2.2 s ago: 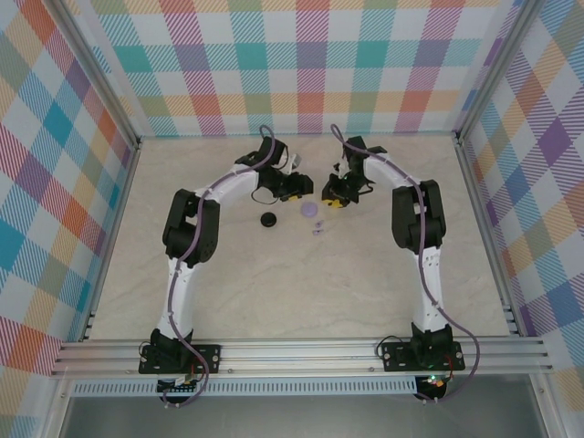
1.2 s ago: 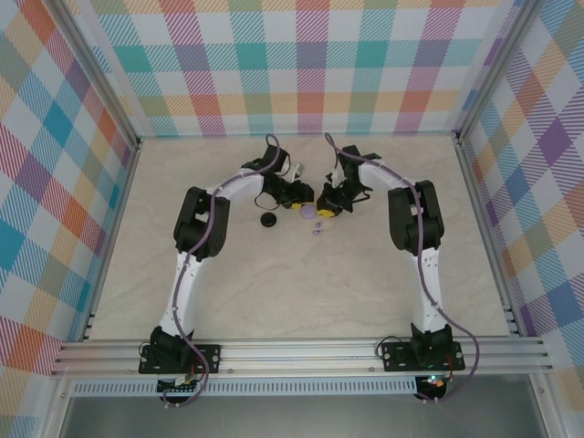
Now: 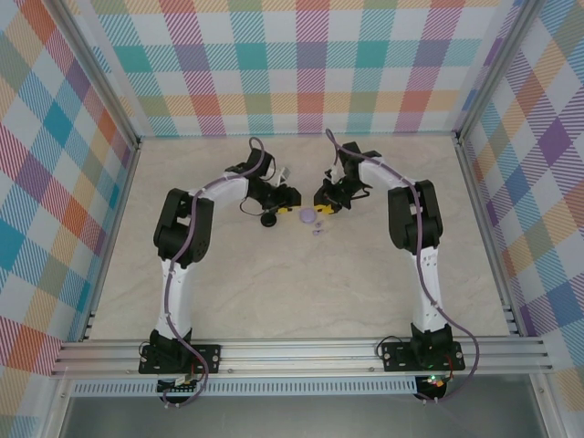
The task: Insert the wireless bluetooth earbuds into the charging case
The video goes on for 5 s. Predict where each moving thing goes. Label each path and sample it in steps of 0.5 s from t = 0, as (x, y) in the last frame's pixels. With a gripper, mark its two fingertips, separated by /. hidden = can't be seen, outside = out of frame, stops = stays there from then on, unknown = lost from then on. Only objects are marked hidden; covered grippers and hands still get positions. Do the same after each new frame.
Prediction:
robot's left gripper: (292, 209)/(301, 205) (295, 209)/(303, 206) (297, 212)/(304, 209) (297, 219)/(305, 216) (296, 217)/(305, 215) (296, 202)/(305, 199) (299, 209)/(306, 206) (301, 212)/(307, 209) (298, 221)/(305, 218) (294, 221)/(303, 218) (293, 226)/(304, 220)

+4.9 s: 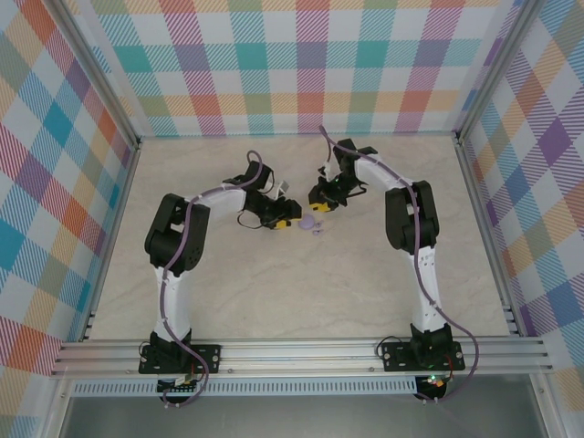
round lavender charging case: (307, 222) (307, 222) (307, 223) (307, 224) (307, 224) (307, 224) (307, 225) (307, 227) (304, 225) (306, 216) (316, 193)
robot's left gripper: (292, 224)/(303, 219) (300, 227)/(311, 221) (299, 227)/(310, 221) (299, 227)/(310, 221) (299, 229)/(310, 223) (300, 230)/(311, 224) (303, 232)/(313, 226) (304, 231)/(313, 225) (308, 227)/(313, 224) (305, 208)/(310, 206) (315, 191)/(318, 192)
robot's right gripper: (311, 207)/(316, 209) (309, 211)/(314, 213) (311, 216)/(314, 217) (311, 216)/(315, 217) (310, 213)/(315, 215) (311, 215)/(316, 216) (313, 217)/(316, 218) (314, 220)/(317, 221) (313, 220)/(316, 221) (328, 187)/(334, 190) (330, 186)/(336, 185)

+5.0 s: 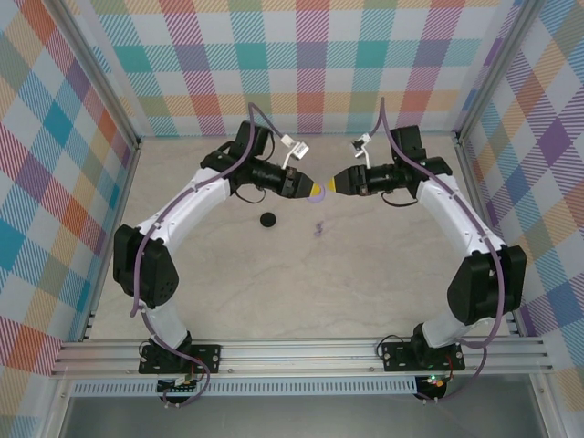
round lavender charging case: (316, 193) (316, 192) (316, 191) (316, 190) (316, 183) (316, 171) (316, 170) (318, 169) (319, 173) (320, 187) (319, 186)
robot's left gripper: (315, 191)/(318, 192) (316, 190)/(318, 192) (316, 190)/(318, 191) (313, 186)/(319, 189) (309, 176)/(318, 178) (303, 169)/(312, 169) (308, 169)/(314, 170) (312, 170)/(314, 170) (311, 172)/(313, 173) (313, 185)/(315, 186) (312, 184)/(314, 185)
robot's right gripper: (330, 186)/(336, 185) (320, 196)/(323, 194) (314, 200)/(316, 199) (315, 199)/(316, 198) (315, 191)/(317, 190) (315, 179)/(316, 178) (314, 179)/(316, 178) (316, 179)/(317, 178) (321, 186)/(326, 182) (323, 181)/(326, 178) (325, 183)/(325, 182)

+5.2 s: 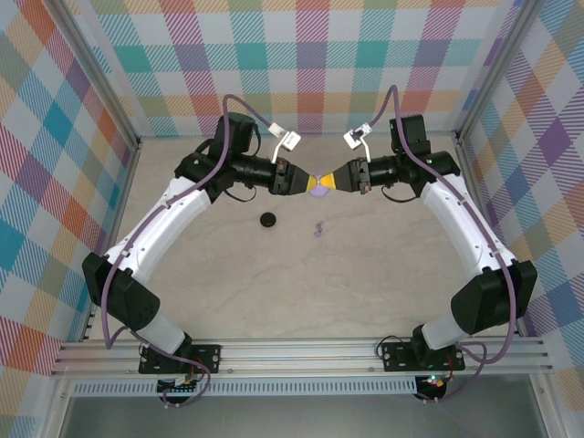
round lavender charging case: (318, 186) (318, 181) (324, 178) (311, 219) (268, 277) (236, 310) stops
robot's left gripper: (311, 181)/(315, 184) (312, 182)/(318, 183) (316, 178)/(316, 178) (320, 178)/(320, 178) (312, 199)/(312, 199) (259, 212)/(267, 211) (208, 257)/(222, 250) (209, 295)/(221, 289) (214, 313)/(233, 301) (223, 317)/(241, 304) (223, 317)/(240, 307)
robot's right gripper: (324, 181)/(325, 180) (324, 175)/(324, 174) (331, 168)/(332, 167) (324, 179)/(326, 178) (318, 207)/(321, 207) (320, 223)/(327, 223) (310, 238)/(319, 236) stops

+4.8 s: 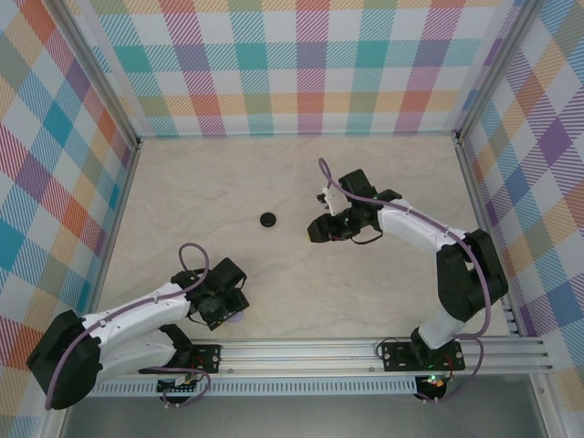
round lavender charging case: (235, 312) (233, 313) (236, 311) (237, 309) (269, 278) (293, 256) (312, 241) (313, 244) (315, 247) stops
robot's left gripper: (223, 317)/(241, 305) (224, 316)/(240, 307) (228, 312)/(243, 304) (229, 308)/(244, 303) (242, 295)/(257, 291) (300, 238)/(312, 230) (297, 242)/(313, 233) (292, 239)/(306, 233) (292, 243)/(304, 239) (300, 246)/(313, 240) (305, 249)/(317, 243)
robot's right gripper: (311, 237)/(321, 235) (312, 237)/(323, 234) (317, 236)/(328, 233) (333, 229)/(345, 227) (334, 230)/(347, 228) (336, 231)/(349, 230) (336, 233)/(350, 232) (334, 238)/(345, 238) (330, 247)/(341, 247) (323, 241)/(331, 242) (322, 242)/(327, 243)

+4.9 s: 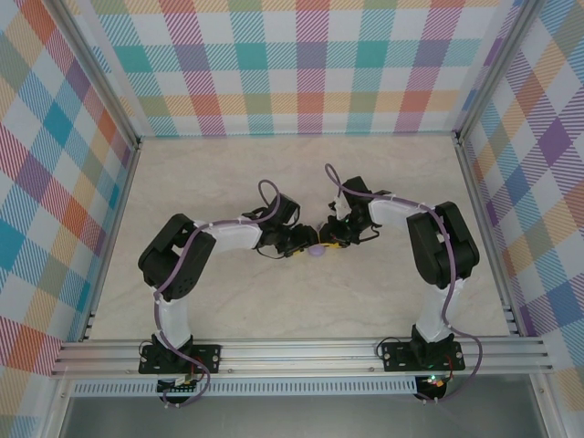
round lavender charging case: (316, 248) (318, 247) (319, 247) (312, 232) (308, 219) (309, 215) (310, 213) (312, 215) (313, 218) (309, 225) (305, 231)
robot's left gripper: (304, 249)/(317, 243) (312, 248)/(321, 242) (317, 246)/(321, 243) (304, 238)/(308, 234) (302, 218)/(306, 213) (305, 212)/(308, 206) (307, 213)/(309, 206) (305, 220)/(313, 203) (252, 204)/(270, 194) (274, 216)/(284, 228) (286, 225)/(291, 240)
robot's right gripper: (323, 243)/(327, 244) (324, 242)/(328, 243) (326, 242)/(331, 243) (329, 222)/(340, 219) (320, 224)/(329, 209) (313, 220)/(321, 204) (311, 214)/(316, 203) (314, 214)/(317, 208) (318, 221)/(321, 216) (312, 228)/(314, 223) (310, 236)/(311, 231)

